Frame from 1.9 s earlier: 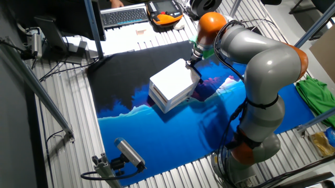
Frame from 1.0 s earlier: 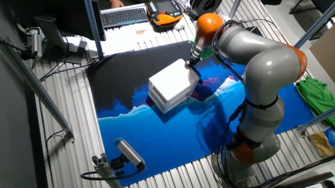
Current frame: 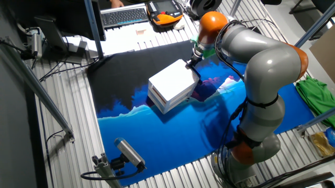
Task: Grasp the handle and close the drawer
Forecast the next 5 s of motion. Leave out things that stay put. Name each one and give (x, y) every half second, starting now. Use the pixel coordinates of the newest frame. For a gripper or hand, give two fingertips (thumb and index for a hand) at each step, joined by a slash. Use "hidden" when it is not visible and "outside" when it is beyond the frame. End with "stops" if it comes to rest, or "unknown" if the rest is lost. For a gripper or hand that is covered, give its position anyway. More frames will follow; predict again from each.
human hand: (111, 8)/(116, 8) (111, 8)/(116, 8) (111, 8)/(116, 8) (111, 8)/(116, 8) (111, 8)/(116, 8) (111, 8)/(116, 8) (111, 8)/(116, 8) (111, 8)/(116, 8) (111, 8)/(116, 8) (111, 8)/(116, 8) (120, 7)/(117, 8)
gripper: (189, 67)/(193, 65) (189, 67)/(192, 65) (189, 67)/(192, 65) (189, 66)/(192, 65) (188, 66)/(192, 64) (186, 66)/(190, 64) (186, 65)/(189, 64) (187, 61)/(191, 60) (195, 54)/(195, 54) (198, 53)/(198, 53) (201, 53)/(201, 53)

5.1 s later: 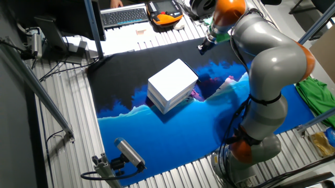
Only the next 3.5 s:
human hand: (122, 6)/(117, 8) (122, 6)/(117, 8) (120, 6)/(114, 8) (117, 5)/(112, 8) (117, 5)/(113, 8) (122, 4)/(119, 8) (128, 4)/(125, 7) (131, 4)/(129, 7)

